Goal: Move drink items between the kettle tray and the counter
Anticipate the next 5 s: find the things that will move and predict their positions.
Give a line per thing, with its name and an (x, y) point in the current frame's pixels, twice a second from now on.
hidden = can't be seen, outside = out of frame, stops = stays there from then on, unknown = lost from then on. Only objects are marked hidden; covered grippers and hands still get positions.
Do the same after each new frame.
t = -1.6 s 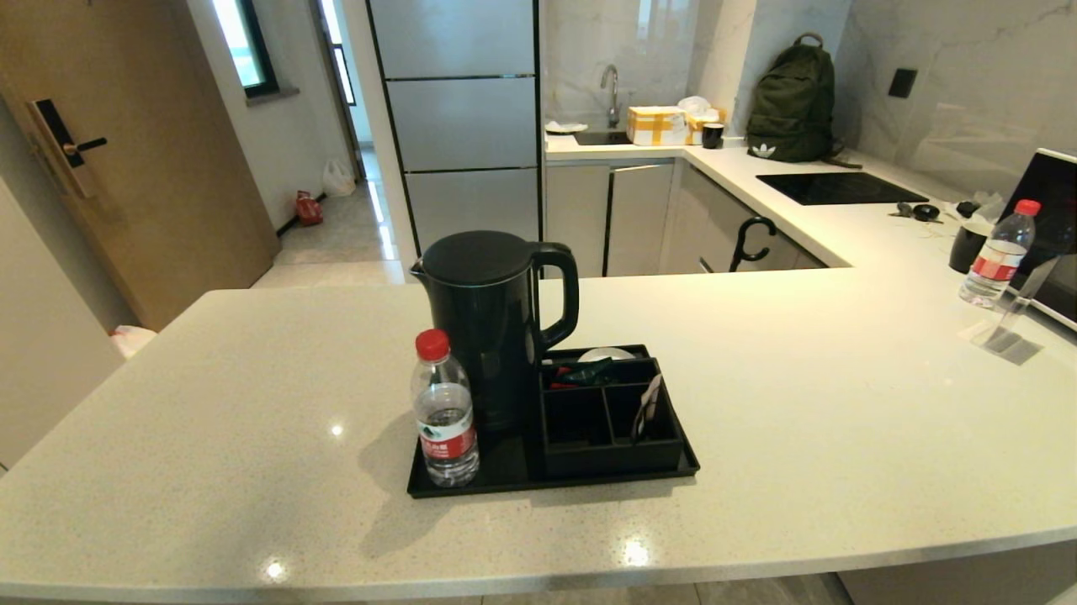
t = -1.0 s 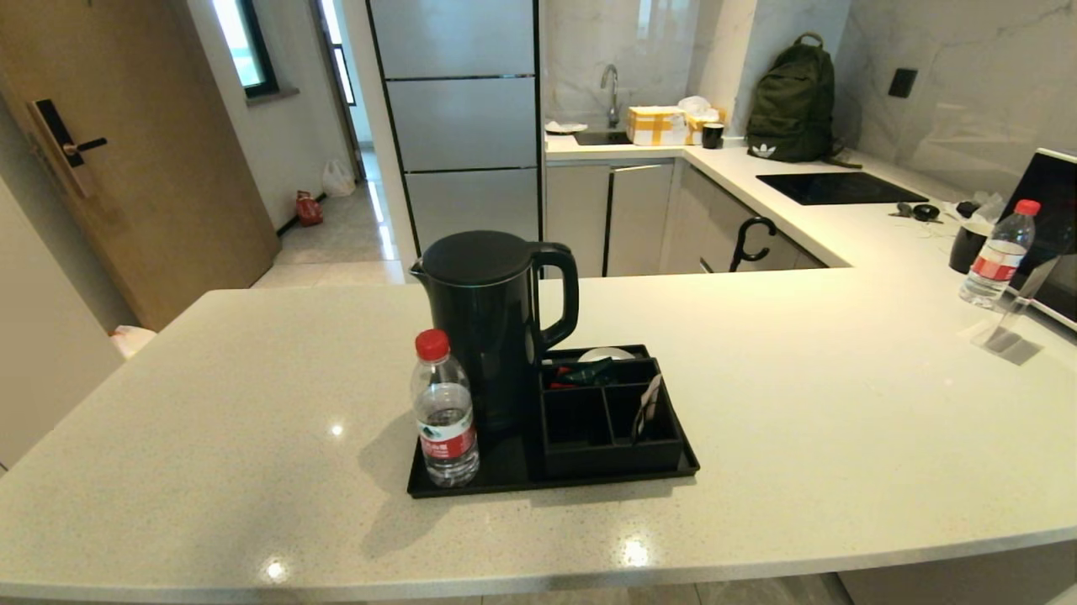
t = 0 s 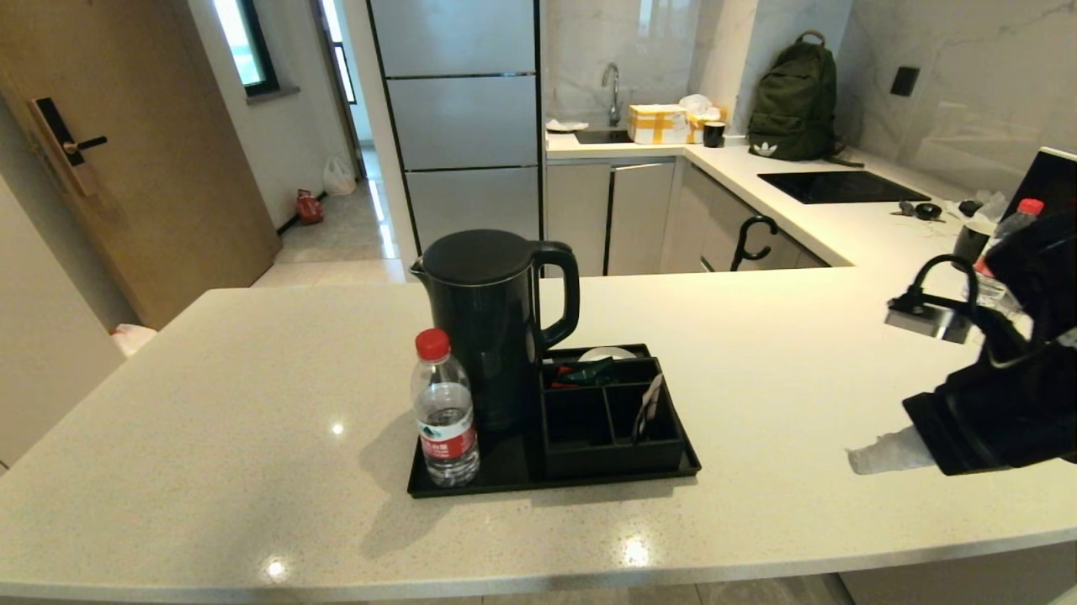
robot's right gripper: (865, 448) (767, 415) (687, 389) (659, 383) (650, 383) (660, 371) (656, 381) (652, 385) (651, 390) (651, 392) (648, 378)

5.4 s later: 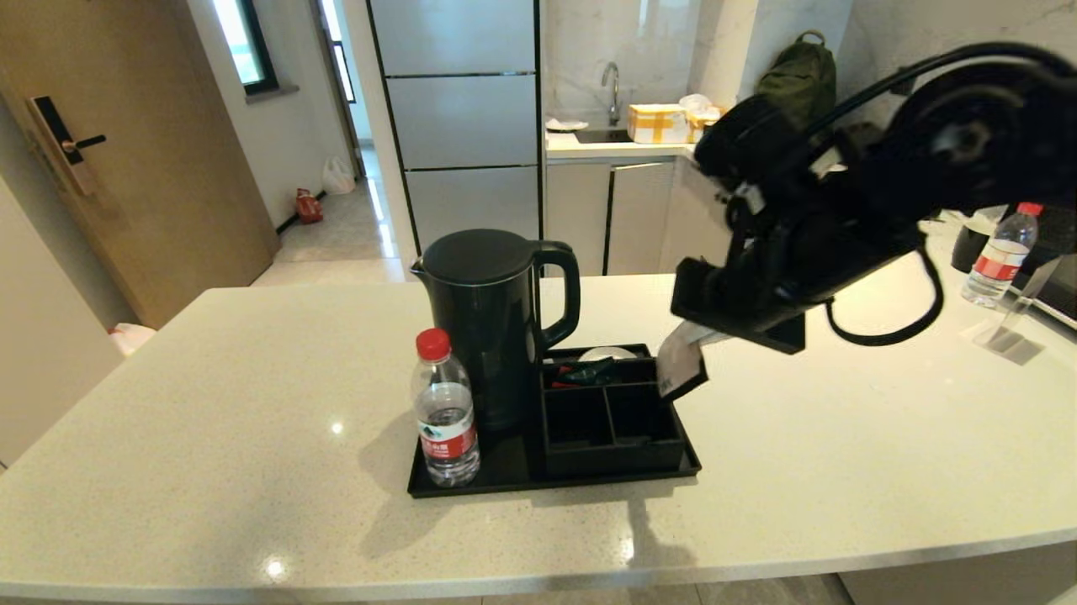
beige tea packet with black edge: (680, 365) (793, 388) (799, 427) (786, 430) stops
robot's right gripper: (696, 327) (822, 368) (809, 394) (811, 394) (861, 378) (972, 431) outside outside outside outside outside

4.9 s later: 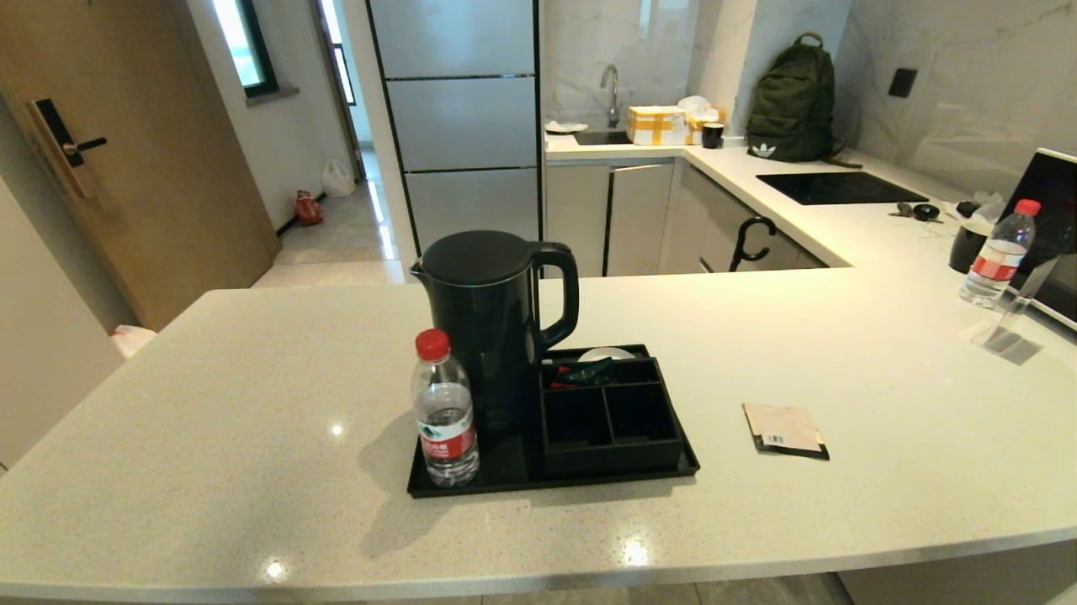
clear water bottle with red cap: (444, 413) (444, 413) (444, 413) (444, 413) (444, 413) (448, 410) (456, 402) (460, 396) (458, 395) (455, 394) (405, 378)
robot's left gripper: outside outside outside outside (178, 468) (398, 429) (413, 458) (436, 437) (461, 422) (458, 424) (413, 412)

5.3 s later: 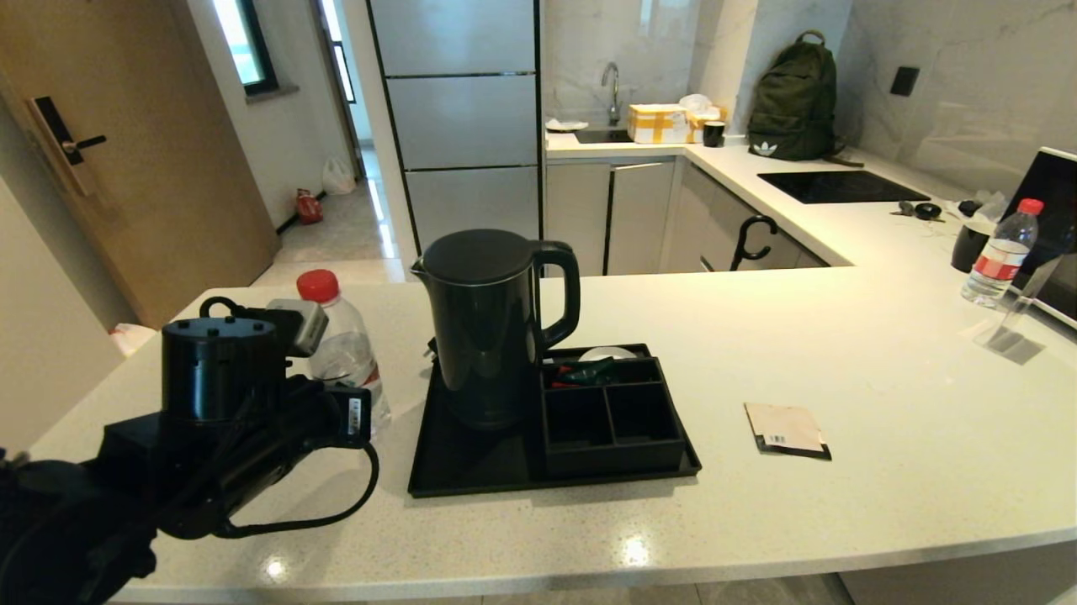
clear water bottle with red cap: (343, 358) (331, 364) (338, 379) stops
robot's left gripper: (344, 394) (327, 392) (345, 417) (344, 429) (344, 426) (327, 433) (285, 439) (74, 489) outside outside outside

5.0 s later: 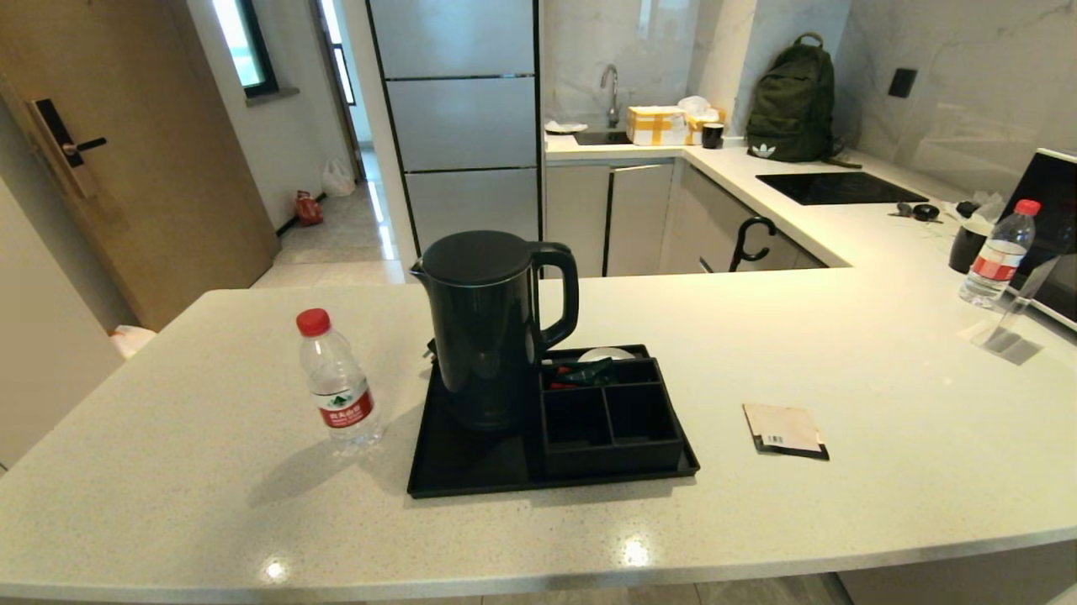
robot's right gripper: outside outside outside (625, 355) outside (1033, 388) (841, 400) (810, 425) (814, 428) (804, 418) (804, 410)

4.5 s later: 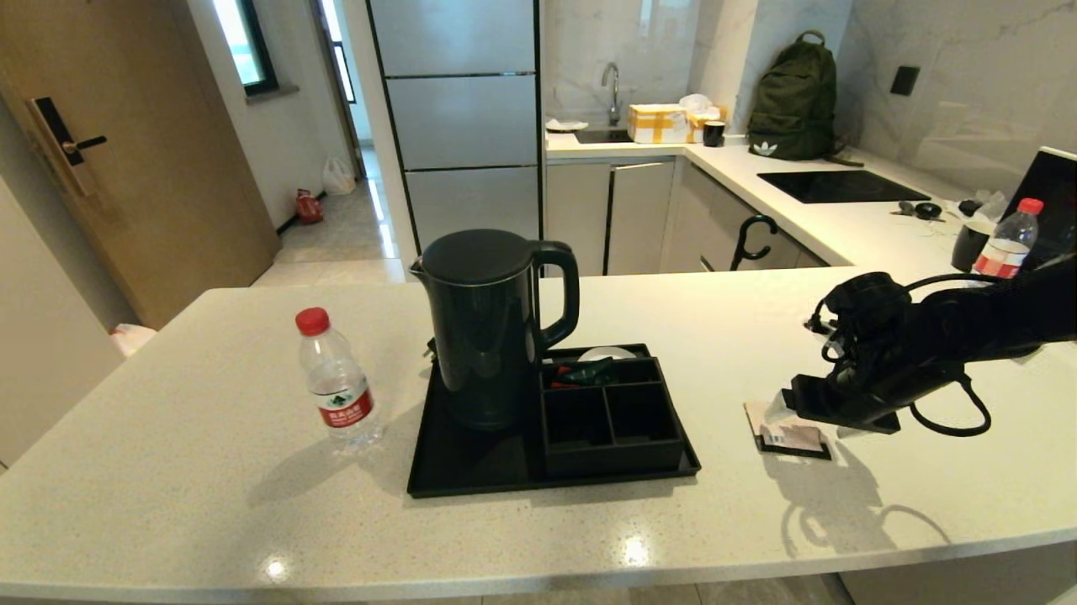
beige tea packet with black edge: (786, 430) (786, 430) (786, 430) (786, 430) (786, 430) (784, 429) (783, 424) (772, 387) (746, 337) (702, 281) (683, 316)
robot's right gripper: (803, 417) (805, 410) (801, 419) (797, 422) (788, 426) (784, 423) (784, 423) (785, 413) (741, 332) (698, 294) (657, 363)

